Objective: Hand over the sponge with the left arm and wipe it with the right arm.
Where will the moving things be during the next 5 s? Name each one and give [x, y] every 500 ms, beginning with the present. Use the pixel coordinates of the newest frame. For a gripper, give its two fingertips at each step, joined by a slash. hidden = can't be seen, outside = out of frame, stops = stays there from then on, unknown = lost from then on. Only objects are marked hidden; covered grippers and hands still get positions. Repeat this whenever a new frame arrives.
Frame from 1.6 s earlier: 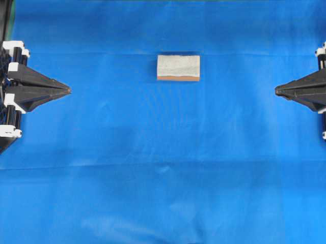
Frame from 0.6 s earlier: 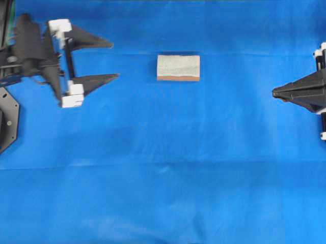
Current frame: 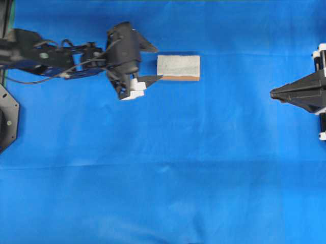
grey and orange sponge: [178, 68] [178, 68] [178, 68] [179, 69] [179, 76] [181, 99] [180, 100] [179, 100] [178, 100] stops
robot's left gripper: [158, 47]/[163, 81] [167, 49]/[173, 80] [168, 50]/[174, 80] [168, 57]/[171, 71] [170, 67]/[172, 83] [171, 88]/[173, 104] [171, 89]/[172, 105] [171, 90]/[172, 105] [171, 90]/[172, 105] [171, 90]/[172, 105] [172, 91]/[173, 102]
robot's right gripper: [277, 100]/[276, 89] [275, 101]/[274, 89] [273, 102]/[272, 90] [273, 102]/[272, 90] [272, 101]/[271, 89] [265, 98]/[265, 87] [228, 108]/[227, 82] [188, 118]/[188, 80] [181, 116]/[182, 80] [179, 117]/[181, 84] [181, 109]/[182, 93]

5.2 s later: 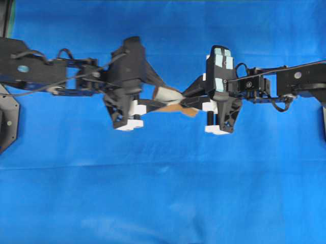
grey and orange sponge: [177, 101] [183, 100] [183, 103] [179, 109] [177, 110] [182, 81] [179, 89] [176, 128] [180, 111] [186, 79] [180, 110]
robot's left gripper: [168, 87]/[169, 107] [124, 81]/[123, 113] [105, 79]/[103, 112] stops
robot's right gripper: [183, 108]/[184, 93] [192, 107]/[192, 91] [192, 108]/[192, 93] [184, 119]/[184, 106] [182, 116]/[183, 103] [187, 81]/[190, 68] [184, 95]/[186, 82] [184, 153]/[183, 139] [185, 127]/[186, 114] [193, 77]/[196, 65] [185, 116]/[186, 103]

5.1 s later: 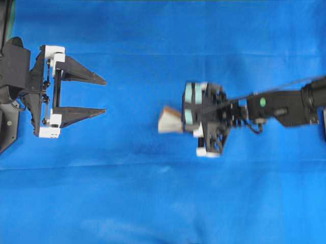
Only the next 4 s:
grey and orange sponge: [178, 121] [179, 137] [181, 105] [181, 103] [180, 103] [181, 106] stops
robot's left gripper: [105, 80]/[104, 112] [105, 80]/[104, 112] [105, 81]/[104, 113] [105, 81]/[104, 113] [105, 80]/[104, 112] [105, 80]/[104, 113] [105, 80]/[104, 112] [105, 81]/[104, 113] [86, 76]/[84, 110]
robot's right gripper: [185, 133]/[185, 120] [187, 150]/[186, 136] [186, 107]/[188, 94] [186, 108]/[187, 95] [187, 118]/[189, 90] [187, 116]/[190, 83] [195, 107]/[198, 69] [201, 107]/[204, 68] [228, 101]/[230, 59]

